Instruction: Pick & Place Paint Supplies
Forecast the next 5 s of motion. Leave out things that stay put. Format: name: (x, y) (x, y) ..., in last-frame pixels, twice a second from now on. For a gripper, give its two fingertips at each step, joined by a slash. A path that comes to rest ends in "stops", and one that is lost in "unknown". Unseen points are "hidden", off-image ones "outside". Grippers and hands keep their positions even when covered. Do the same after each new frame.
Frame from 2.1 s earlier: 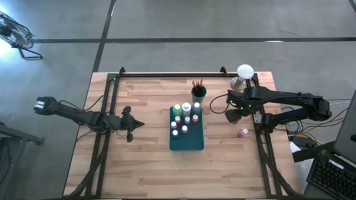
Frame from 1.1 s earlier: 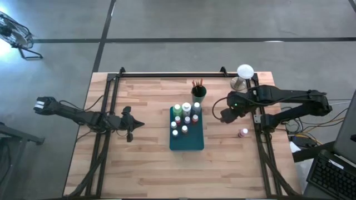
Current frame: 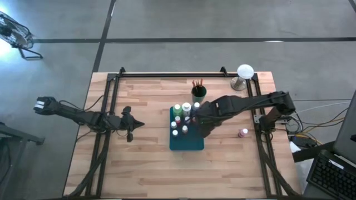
robot's right gripper: (210, 125)/(213, 122) (200, 126)/(204, 123) (194, 130)/(197, 128) (193, 130)/(197, 128) (193, 129)/(196, 127) (193, 129)/(196, 127) (193, 130)/(196, 128) (193, 130)/(196, 127) (193, 131)/(196, 128) (192, 131)/(197, 127) (192, 130)/(198, 126)

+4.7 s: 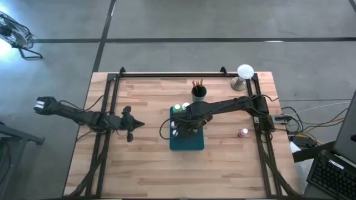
robot's right gripper: (191, 131)/(197, 127) (193, 129)/(199, 125) (206, 124)/(212, 120) (224, 131)/(229, 126) (238, 133)/(245, 130) (242, 135)/(249, 130) (242, 134)/(249, 129) (240, 134)/(248, 130) stops

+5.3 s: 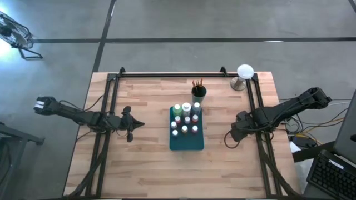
robot's right gripper: (242, 133)/(246, 132) (241, 134)/(245, 132) (239, 134)/(242, 132) (234, 132)/(238, 130) (227, 132)/(230, 130) (214, 135)/(217, 133) (197, 138)/(201, 136) (191, 138)/(194, 136) (190, 139)/(194, 138) stops

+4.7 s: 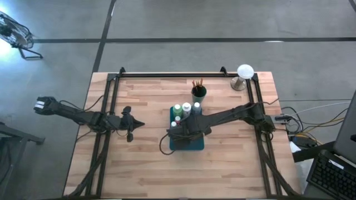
robot's right gripper: (189, 139)/(193, 137) (189, 140)/(193, 138) (188, 140)/(193, 138) (187, 141)/(194, 138) (188, 139)/(195, 136) (189, 133)/(195, 130) (189, 124)/(195, 121) (196, 119)/(201, 115) (202, 114)/(202, 114) (200, 105)/(200, 105) (204, 108)/(204, 108)

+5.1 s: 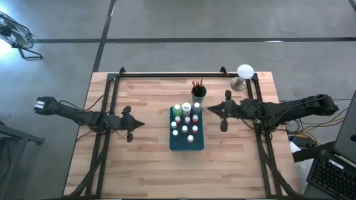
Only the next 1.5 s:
robot's right gripper: (206, 108)/(206, 108) (218, 108)/(218, 108) (220, 110)/(220, 110) (220, 113)/(220, 113)

